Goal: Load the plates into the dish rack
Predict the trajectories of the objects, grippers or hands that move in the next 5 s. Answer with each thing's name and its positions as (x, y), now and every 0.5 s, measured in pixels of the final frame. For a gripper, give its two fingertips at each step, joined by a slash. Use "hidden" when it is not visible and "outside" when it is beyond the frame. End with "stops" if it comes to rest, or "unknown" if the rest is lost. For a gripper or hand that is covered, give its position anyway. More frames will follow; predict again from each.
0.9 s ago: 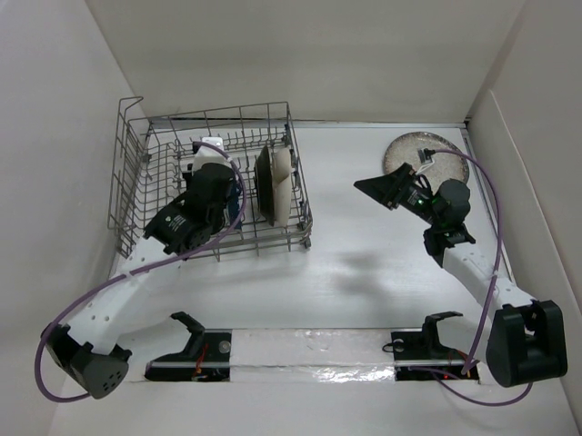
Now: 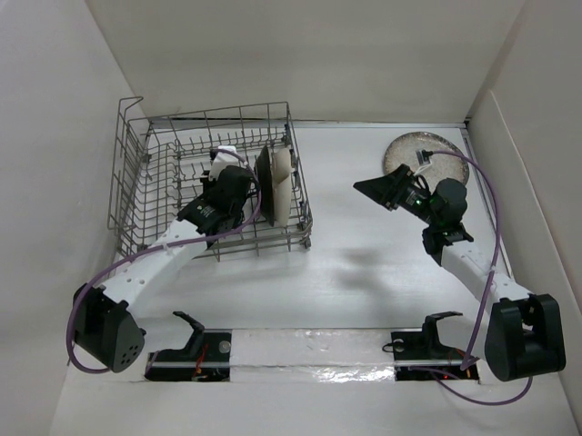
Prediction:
large speckled plate: (426, 166) (426, 166) (426, 166) (426, 166) (426, 166) (426, 166) (419, 169) (403, 179) (391, 193) (389, 193) (386, 177)
robot's left gripper: (209, 195)/(215, 194) (206, 194)/(222, 194) (196, 187)/(225, 184) (195, 180)/(222, 176) (205, 180)/(231, 179) (207, 179)/(232, 179) (205, 181)/(230, 181) (207, 181)/(233, 183) (212, 181)/(237, 183) (217, 181)/(241, 184) (260, 167)/(274, 173)
robot's right gripper: (354, 184)/(360, 188) (356, 184)/(362, 188) (392, 176)/(392, 177) (429, 180)/(436, 198) (437, 176)/(441, 194) (449, 192)/(453, 208) (446, 189)/(446, 189) (423, 215)/(423, 215) (414, 206)/(422, 219) (420, 215)/(420, 215) (419, 198)/(419, 198)

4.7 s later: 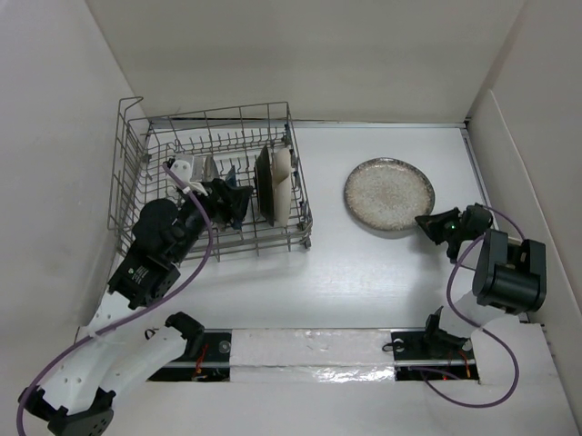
large speckled plate: (389, 194) (385, 168) (381, 142) (366, 125) (300, 138) (210, 122) (177, 169) (189, 200) (185, 202) (183, 206) (183, 208)
robot's left gripper: (228, 181)/(251, 186) (289, 153)/(303, 159) (320, 124)/(349, 126) (344, 125)/(348, 124) (287, 130)/(292, 130) (178, 131)/(186, 130) (132, 139)/(141, 138) (178, 166)/(185, 167) (159, 170)/(165, 170) (172, 181)/(178, 182) (153, 174)/(187, 170)
robot's right gripper: (416, 217)/(416, 217) (423, 180)/(423, 181) (426, 151)/(426, 152) (406, 156)/(406, 157) (387, 150)/(381, 160) (380, 161)/(378, 167) (377, 164)/(379, 169) (373, 168)/(376, 173) stops

